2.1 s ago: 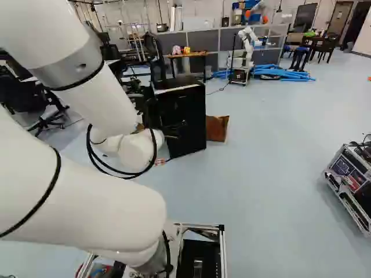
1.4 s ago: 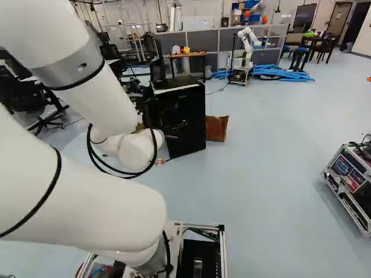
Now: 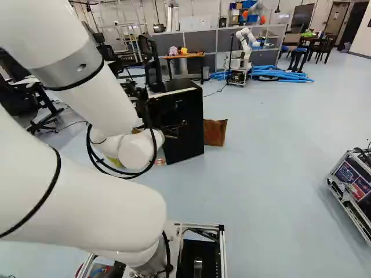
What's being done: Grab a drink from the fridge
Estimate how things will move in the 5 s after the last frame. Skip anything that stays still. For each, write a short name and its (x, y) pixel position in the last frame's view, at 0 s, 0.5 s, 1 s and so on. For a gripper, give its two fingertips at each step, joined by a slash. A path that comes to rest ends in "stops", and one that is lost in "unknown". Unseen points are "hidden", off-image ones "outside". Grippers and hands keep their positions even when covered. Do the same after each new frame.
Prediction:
black mini fridge door: (181, 127) (184, 129) (188, 131) (193, 134) (198, 137) (202, 140) (205, 142) (207, 145) (207, 148) stops

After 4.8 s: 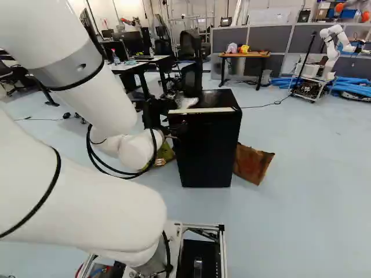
black gripper with orange fingertips: (163, 121)/(186, 123) (162, 120)/(185, 122) (159, 119)/(182, 122) (155, 119)/(179, 124) (152, 119)/(177, 127) (149, 119)/(175, 129) (146, 120)/(172, 129) (144, 121)/(169, 130) (145, 121)/(169, 129) (149, 122)/(170, 128) (153, 122)/(171, 128)

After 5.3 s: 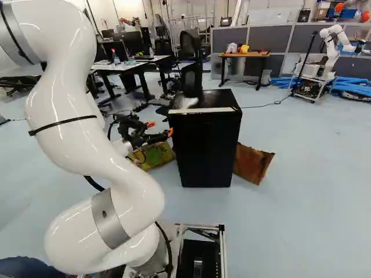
black gripper with orange fingertips: (155, 123)/(172, 129) (160, 121)/(175, 129) (163, 120)/(176, 129) (164, 119)/(177, 129) (165, 118)/(178, 128) (166, 118)/(178, 128) (167, 117)/(179, 127) (167, 116)/(180, 126) (168, 116)/(180, 127) stops

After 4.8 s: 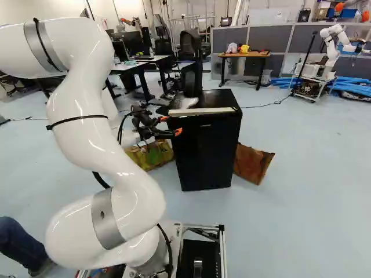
black mini fridge door: (205, 152) (205, 153) (205, 152) (205, 151) (205, 151) (205, 151) (205, 154) (206, 156) (206, 158) (207, 161) (210, 165)
black gripper with orange fingertips: (169, 117)/(182, 129) (168, 121)/(180, 131) (166, 120)/(178, 131) (167, 118)/(178, 129) (169, 115)/(181, 126) (169, 116)/(181, 128) (169, 122)/(181, 134) (171, 124)/(183, 137) (175, 127)/(185, 142) (179, 131)/(190, 149) (189, 136)/(197, 157)

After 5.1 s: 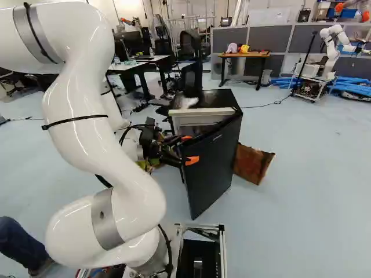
black mini fridge door: (211, 166) (218, 171) (227, 173) (237, 174) (246, 175) (254, 174) (260, 173) (265, 172) stops
black gripper with orange fingertips: (192, 137)/(199, 159) (208, 146)/(206, 170) (223, 153)/(213, 179) (238, 153)/(223, 178) (253, 154)/(234, 178) (261, 151)/(244, 175) (266, 146)/(253, 171) (268, 142)/(261, 167) (258, 138)/(260, 162) (243, 134)/(254, 156) (227, 133)/(243, 151)

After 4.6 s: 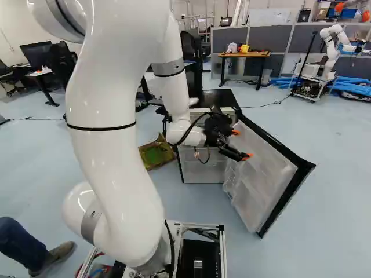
black gripper with orange fingertips: (239, 134)/(253, 155) (224, 133)/(241, 150) (209, 133)/(230, 146) (196, 133)/(219, 142) (191, 133)/(214, 142) (187, 134)/(208, 142) (188, 135)/(209, 143) (189, 136)/(209, 143) (192, 136)/(212, 143) (196, 137)/(214, 142) (198, 138)/(216, 143)

